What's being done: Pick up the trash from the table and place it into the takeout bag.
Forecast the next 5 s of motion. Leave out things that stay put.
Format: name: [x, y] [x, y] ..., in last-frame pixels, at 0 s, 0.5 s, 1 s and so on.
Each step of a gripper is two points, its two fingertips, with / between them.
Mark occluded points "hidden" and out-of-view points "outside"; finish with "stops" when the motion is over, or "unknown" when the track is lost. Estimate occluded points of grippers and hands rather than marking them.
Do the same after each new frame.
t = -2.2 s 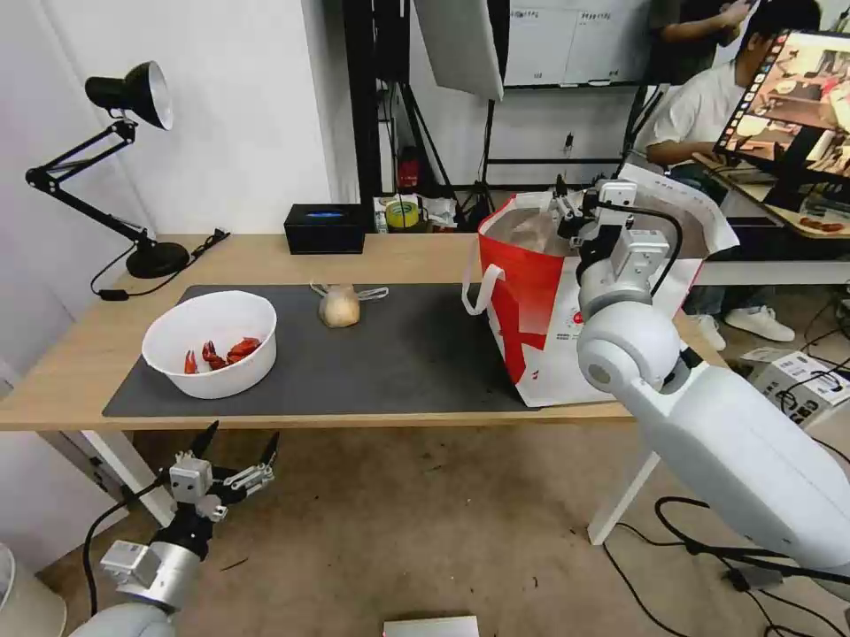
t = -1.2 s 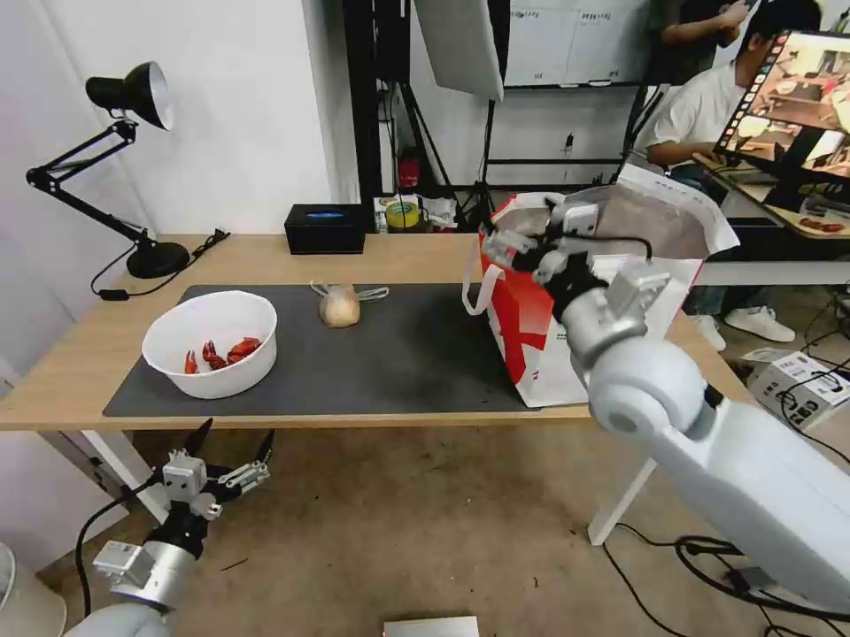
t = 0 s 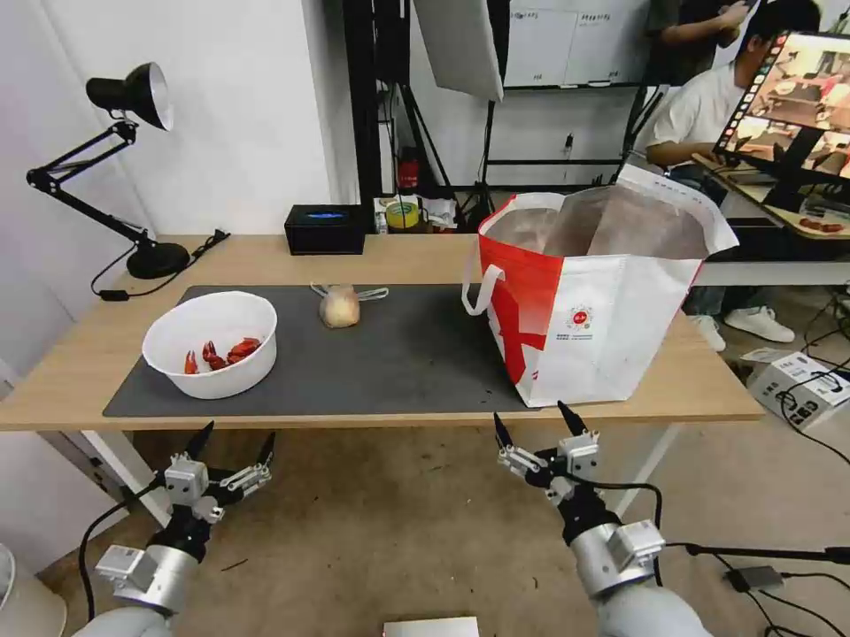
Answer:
robot's left gripper: [212, 421]/[273, 429] [213, 427]/[274, 436] [211, 432]/[272, 440] [213, 434]/[274, 442] [199, 436]/[261, 443] stops
robot's right gripper: [555, 365]/[492, 381] [556, 417]/[495, 428] [552, 421]/[491, 431] [499, 396]/[440, 414] [451, 309]/[396, 325] [408, 284]/[357, 296] [378, 275]/[329, 285] [367, 278]/[322, 289] [368, 295]/[326, 310] stops

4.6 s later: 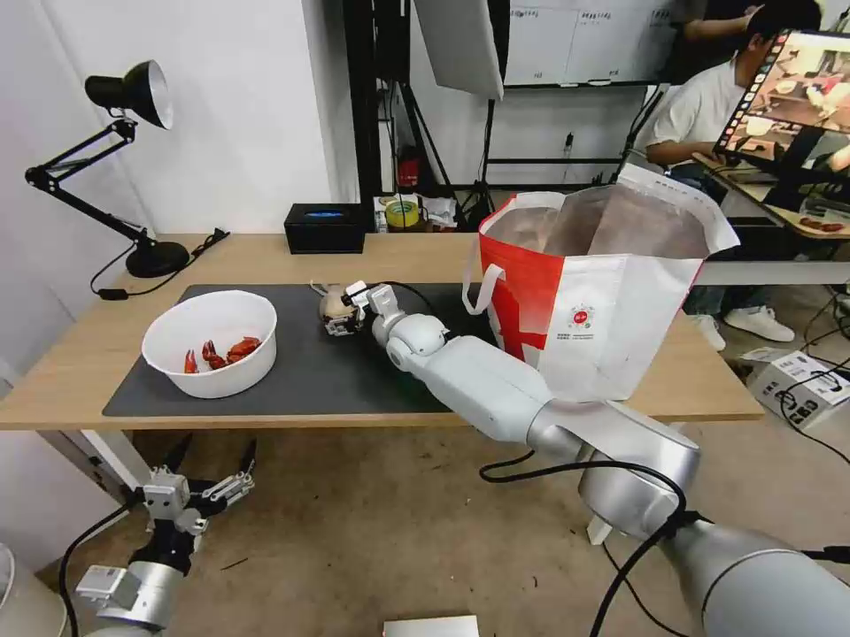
small knotted plastic bag of food scraps: [340, 305] [340, 304] [339, 304] [341, 300] [336, 288] [352, 270] [422, 222] [502, 173] [565, 161] [579, 180] hidden
robot's left gripper: [191, 437]/[255, 442] [193, 437]/[256, 441] [194, 436]/[256, 440] [195, 436]/[257, 441] [194, 434]/[256, 439] [194, 436]/[257, 440] [194, 435]/[257, 439] [200, 438]/[262, 443] [211, 437]/[273, 442] [208, 436]/[271, 441] [202, 435]/[266, 440]
robot's right gripper: [365, 296]/[326, 317] [364, 294]/[326, 317] [358, 305]/[328, 321] [351, 312]/[341, 317] [345, 307]/[343, 308] [348, 290]/[346, 292] [365, 283]/[362, 284] [422, 226]/[419, 227] [535, 176]/[531, 177] [585, 194]/[553, 197] [603, 212]/[539, 216]

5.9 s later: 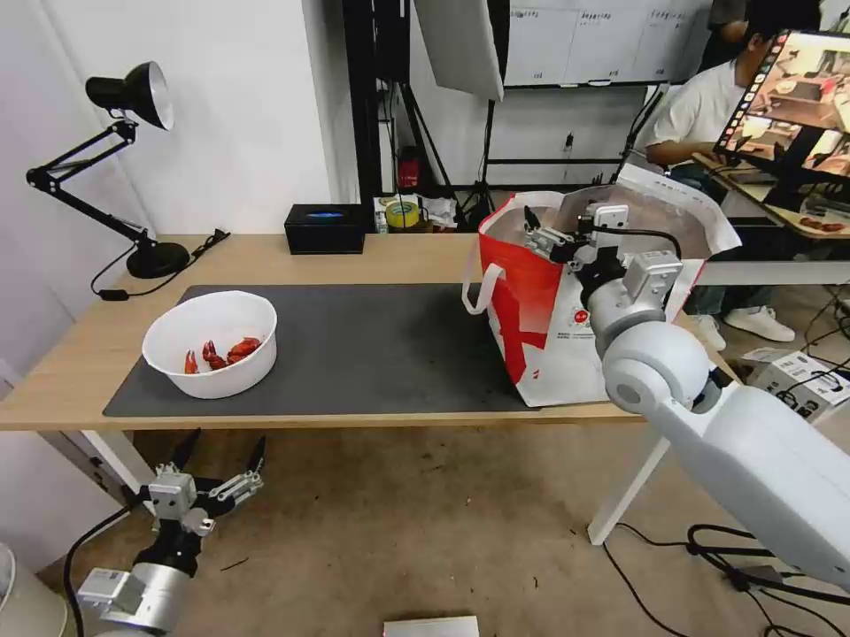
robot's left gripper: [198, 432]/[263, 438] [200, 432]/[264, 437] [184, 439]/[250, 441] [172, 443]/[241, 444] [170, 444]/[239, 445] [173, 445]/[240, 446] [140, 389]/[209, 392] [111, 318]/[179, 314] [121, 329]/[184, 324] [112, 363]/[173, 346] [115, 375]/[173, 350]
robot's right gripper: [597, 211]/[532, 215] [581, 197]/[515, 204] [518, 315]/[456, 336] [520, 382]/[460, 400] [527, 421]/[467, 436] stops

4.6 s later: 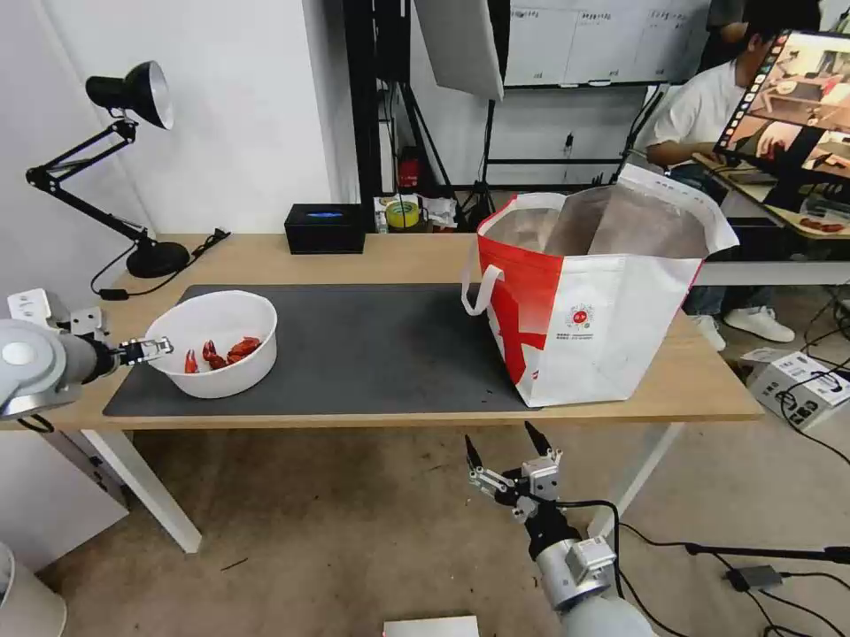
white plastic bowl with crayfish shells: [210, 344] [210, 344] [210, 344] [212, 345] [216, 348] [261, 312] [317, 266] [373, 220] [437, 196] [500, 171] [563, 146]
robot's left gripper: [110, 366]/[172, 347] [119, 376]/[176, 350] [131, 377]/[186, 350] [151, 376]/[192, 356] [167, 371]/[178, 365] [184, 353]/[184, 353] [230, 280]/[230, 280] [310, 232]/[310, 232] [386, 159]/[386, 159] [472, 152]/[473, 151] [491, 152]/[492, 152]

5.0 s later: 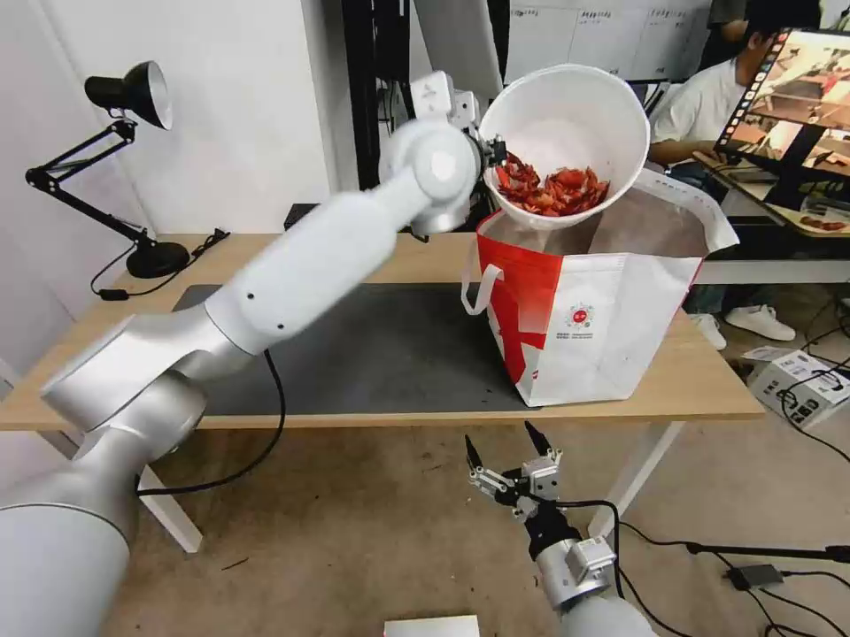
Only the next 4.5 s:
white plastic bowl with crayfish shells: [563, 146] [567, 190] [571, 235] hidden hidden hidden hidden hidden hidden hidden
robot's left gripper: [491, 152]/[492, 152] [512, 162]/[512, 162] [510, 212]/[515, 212] [488, 218]/[526, 224] [455, 197]/[516, 205] [358, 216]/[415, 220] [273, 262]/[326, 259] [199, 270]/[254, 268] [146, 368]/[210, 365] [149, 424]/[214, 418]

